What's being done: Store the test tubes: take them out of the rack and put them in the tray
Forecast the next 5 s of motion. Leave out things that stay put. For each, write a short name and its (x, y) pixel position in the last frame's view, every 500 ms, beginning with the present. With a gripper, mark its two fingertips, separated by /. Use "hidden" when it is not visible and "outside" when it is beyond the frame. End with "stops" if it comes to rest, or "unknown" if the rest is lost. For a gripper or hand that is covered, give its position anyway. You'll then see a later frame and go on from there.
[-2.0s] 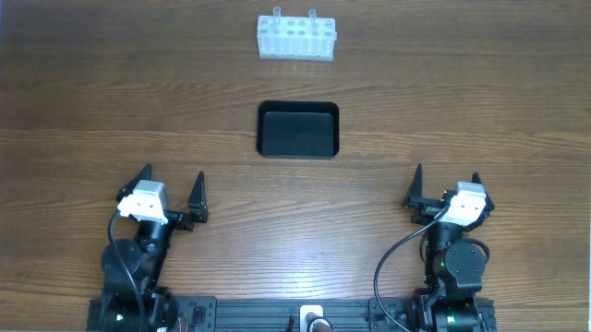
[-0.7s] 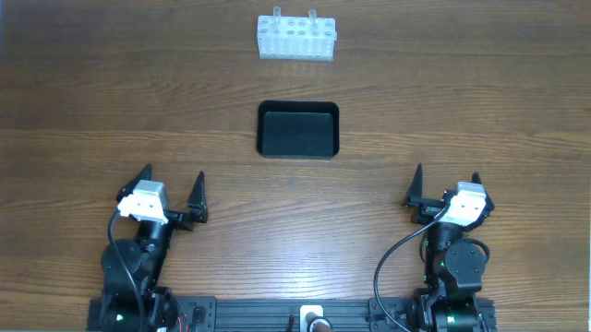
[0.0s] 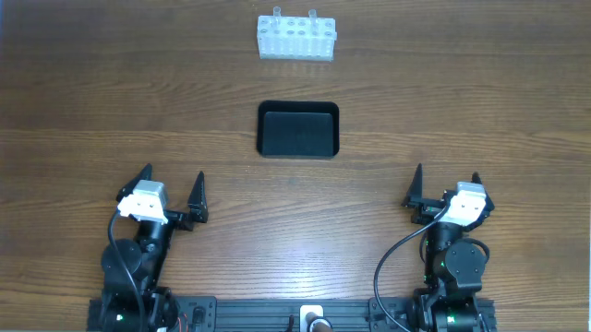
left gripper: (150, 164)/(201, 172) (150, 164)/(201, 172) (150, 164)/(201, 172) (150, 164)/(201, 172) (150, 164)/(201, 172) (150, 164)/(201, 172) (149, 164)/(201, 171) (144, 158)/(197, 164) (138, 127)/(193, 130) (179, 71)/(233, 72) (220, 15)/(273, 15)

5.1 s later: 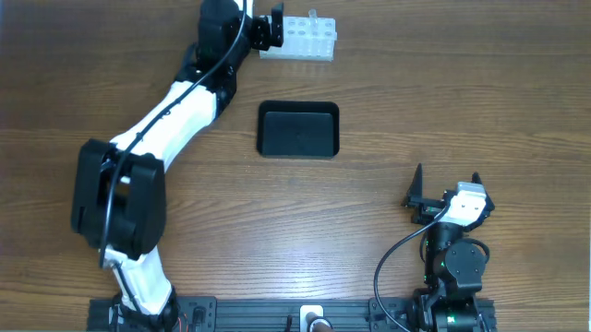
left gripper: (228, 4)/(281, 4) (250, 14)/(300, 16) (254, 17)/(302, 18) (256, 19)/(302, 20) (260, 19)/(300, 21) (267, 19)/(293, 20) (275, 19)/(285, 20) (277, 19)/(284, 20) (274, 14)/(281, 14) (272, 8)/(278, 8) (269, 4)/(276, 5)

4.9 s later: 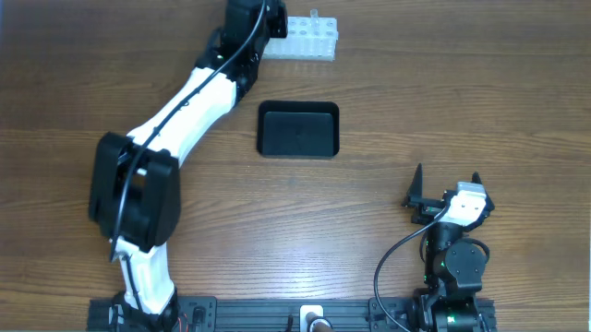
clear test tube: hidden hidden (275, 82) (274, 121) (276, 126) (277, 131) (276, 132) (273, 134) stops
left gripper: (270, 4)/(276, 4) (269, 7)/(276, 8) (272, 74)/(281, 74) (268, 105)/(278, 104) (269, 110)/(280, 109) (271, 114)/(281, 113) (270, 115)/(283, 114) (267, 96)/(285, 94) (272, 19)/(289, 20) (274, 15)/(291, 17) (275, 11)/(292, 13)

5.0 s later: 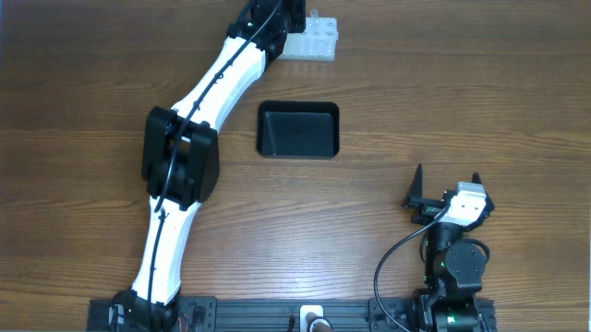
clear test tube: hidden hidden hidden hidden hidden hidden (279, 106) (283, 123) (280, 129) (281, 132) (282, 135)
left gripper: (275, 11)/(292, 13) (276, 13)/(290, 15) (276, 16)/(287, 18) (277, 17)/(285, 18) (272, 2)/(280, 3) (261, 43)/(270, 44) (273, 96)/(283, 95) (277, 108)/(287, 107) (273, 111)/(284, 109) (271, 111)/(287, 108) (270, 112)/(289, 108)

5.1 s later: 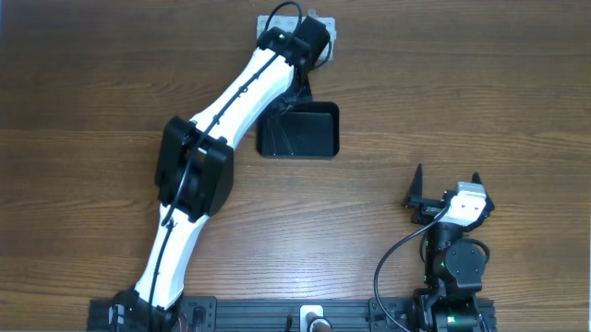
left gripper: (270, 112)/(290, 108) (248, 7)/(295, 9) (103, 20)/(175, 25) (115, 68)/(181, 73) (126, 116)/(187, 120) (138, 164)/(192, 168) stops
right gripper: (420, 164)/(476, 172) (420, 164)/(476, 172) (420, 164)/(476, 172) (420, 164)/(476, 172) (420, 164)/(476, 172) (420, 164)/(476, 172) (420, 164)/(476, 172) (420, 164)/(476, 172) (421, 163)/(476, 172) (424, 159)/(480, 168) (395, 121)/(455, 126)

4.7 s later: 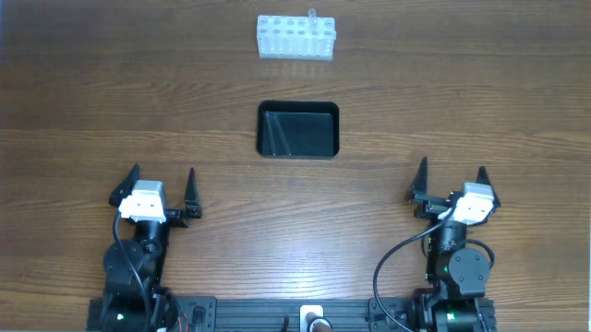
right gripper: (425, 157)/(482, 166) (376, 97)/(437, 100) (327, 37)/(392, 33) (277, 26)/(338, 28) (283, 26)/(341, 28) (284, 24)/(341, 26) (285, 22)/(342, 24) (289, 21)/(341, 23) (296, 21)/(336, 22) (302, 21)/(331, 22) (306, 21)/(325, 22)

